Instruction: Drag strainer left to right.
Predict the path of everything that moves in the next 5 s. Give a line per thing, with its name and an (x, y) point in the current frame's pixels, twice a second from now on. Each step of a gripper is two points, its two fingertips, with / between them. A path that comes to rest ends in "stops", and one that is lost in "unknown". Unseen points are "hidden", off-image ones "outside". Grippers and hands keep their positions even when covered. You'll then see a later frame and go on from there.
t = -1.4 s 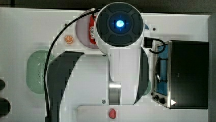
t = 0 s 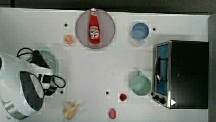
green oval strainer: (42, 72) (48, 72) (54, 73) (59, 73) (57, 72) (62, 68) (79, 66) (92, 68) (105, 70) (119, 72) (122, 73)
gripper: (53, 87)/(43, 71) (44, 90)/(39, 74) (50, 81)/(49, 67) (62, 81)/(62, 68) (63, 80)/(63, 67) (72, 75)/(72, 61) (85, 73)/(87, 60) (96, 77)/(97, 64) (111, 77)/(113, 64) (127, 79)/(128, 66) (125, 79)/(124, 65)

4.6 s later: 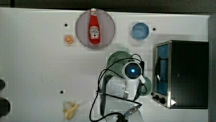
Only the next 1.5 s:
gripper: (128, 80)/(129, 66) (124, 80)/(122, 66) (119, 82)/(109, 67) (134, 95)/(119, 74)

